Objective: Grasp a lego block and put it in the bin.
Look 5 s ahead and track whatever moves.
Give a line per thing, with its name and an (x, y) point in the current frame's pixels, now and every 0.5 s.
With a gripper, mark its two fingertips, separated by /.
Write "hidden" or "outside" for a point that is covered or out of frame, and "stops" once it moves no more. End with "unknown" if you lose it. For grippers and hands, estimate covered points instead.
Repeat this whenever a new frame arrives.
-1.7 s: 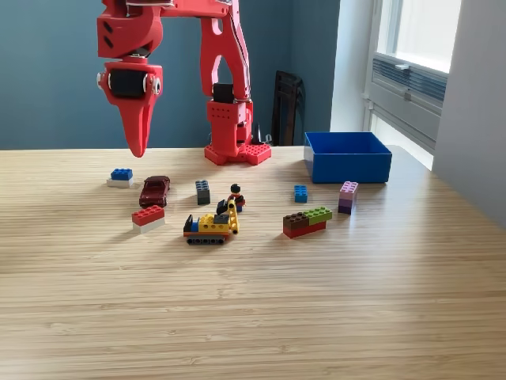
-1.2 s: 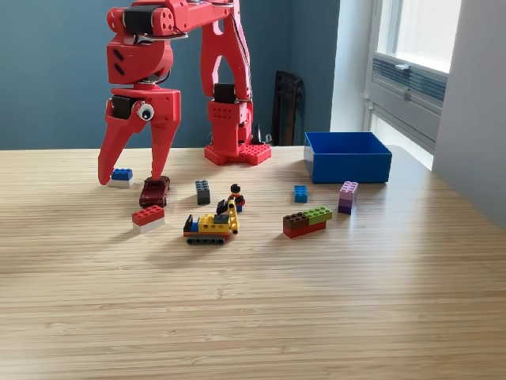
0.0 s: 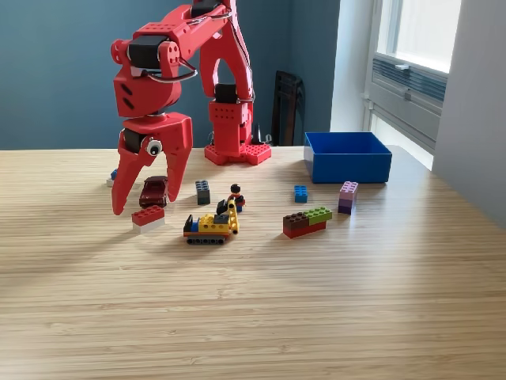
red and white lego block: (149, 218) (149, 218) (151, 218) (157, 212) (183, 188) (239, 144) (326, 124) (348, 118) (356, 121) (359, 141) (361, 157)
gripper: (171, 206)/(129, 219) (170, 218)/(134, 233) (166, 219)/(144, 228) (167, 218)/(149, 225) (183, 198)/(168, 208) (241, 147)/(232, 152) (323, 127)/(327, 132) (348, 120)/(362, 124) (346, 119)/(363, 123) (346, 120)/(370, 126) (319, 128)/(319, 128)

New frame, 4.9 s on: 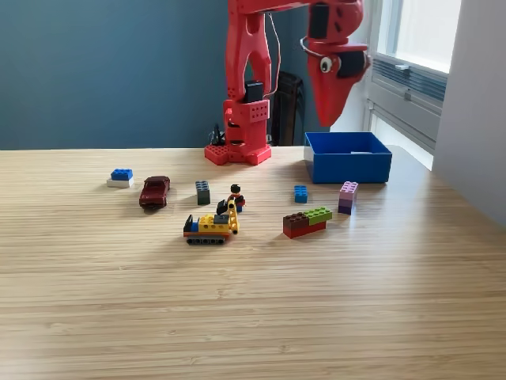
yellow lego excavator: (211, 226) (211, 226) (211, 226) (211, 226) (211, 226) (211, 226) (211, 226) (211, 226) (213, 222) (244, 201) (301, 146)
gripper: (327, 127)/(327, 128) (248, 136)/(248, 136) (246, 137)/(246, 137) (246, 140)/(246, 140) (230, 170)/(230, 170) (217, 178)/(213, 185) (215, 214)/(207, 233) (215, 229)/(209, 243) (216, 226)/(210, 237) (242, 207)/(240, 218) (305, 149)/(311, 156)

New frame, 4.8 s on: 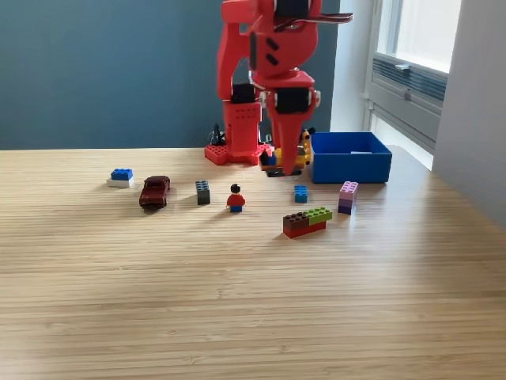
yellow lego excavator: (286, 157) (324, 129) (345, 132) (354, 153) (356, 153) (356, 153) (356, 153) (356, 153) (356, 153) (356, 153) hidden
gripper: (280, 166)/(283, 174) (326, 131)/(337, 136) (338, 122)/(352, 125) (335, 123)/(357, 129) (323, 127)/(323, 127) (270, 143)/(270, 143) (269, 148)/(269, 148) (269, 154)/(269, 154) (275, 157)/(275, 157) (307, 159)/(325, 161) (325, 188)/(350, 198)

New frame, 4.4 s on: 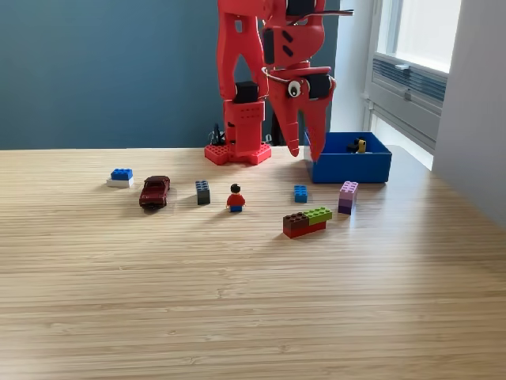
pink and purple lego block: (348, 197) (349, 199) (350, 202) (350, 203) (350, 203) (351, 204) (351, 204) (345, 200) (344, 196) (361, 150) (364, 128)
gripper: (299, 159)/(311, 162) (320, 183)/(344, 192) (336, 197)/(363, 208) (337, 196)/(366, 209) (337, 202)/(362, 216) (332, 207)/(352, 221) (339, 204)/(358, 217) (342, 203)/(354, 211) (343, 197)/(354, 205) (358, 152)/(372, 156) (363, 120)/(379, 121)

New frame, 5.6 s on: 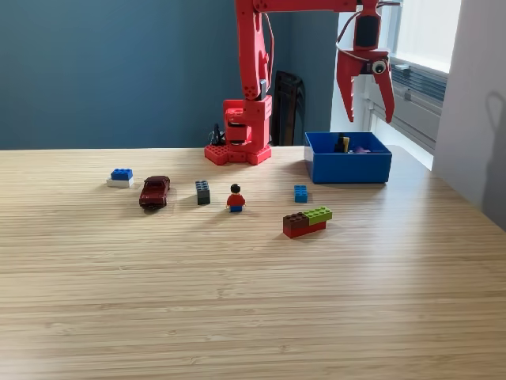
gripper: (357, 123)/(382, 125) (342, 134)/(348, 134) (297, 153)/(297, 153) (297, 158)/(297, 158) (298, 161)/(298, 161) (289, 164)/(289, 164) (217, 170)/(217, 170) (146, 161)/(146, 161) (140, 156)/(140, 156) (146, 158)/(137, 164) (133, 157)/(124, 163)

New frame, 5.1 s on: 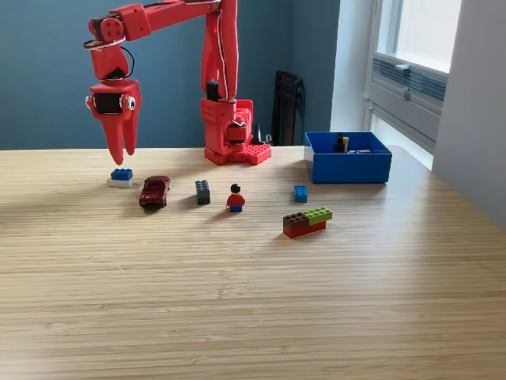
blue and white lego block: (120, 178) (120, 178) (120, 178) (118, 177) (113, 176) (102, 170) (159, 139) (294, 120) (358, 115) (353, 116) (368, 152)
gripper: (129, 159)/(120, 165) (124, 166)/(116, 173) (127, 174)/(120, 181) (121, 182)/(115, 188) (118, 182)/(115, 184) (96, 174)/(89, 175) (152, 146)/(145, 146) (299, 128)/(299, 128) (357, 120)/(363, 120) (352, 121)/(358, 121) (350, 125)/(366, 125)

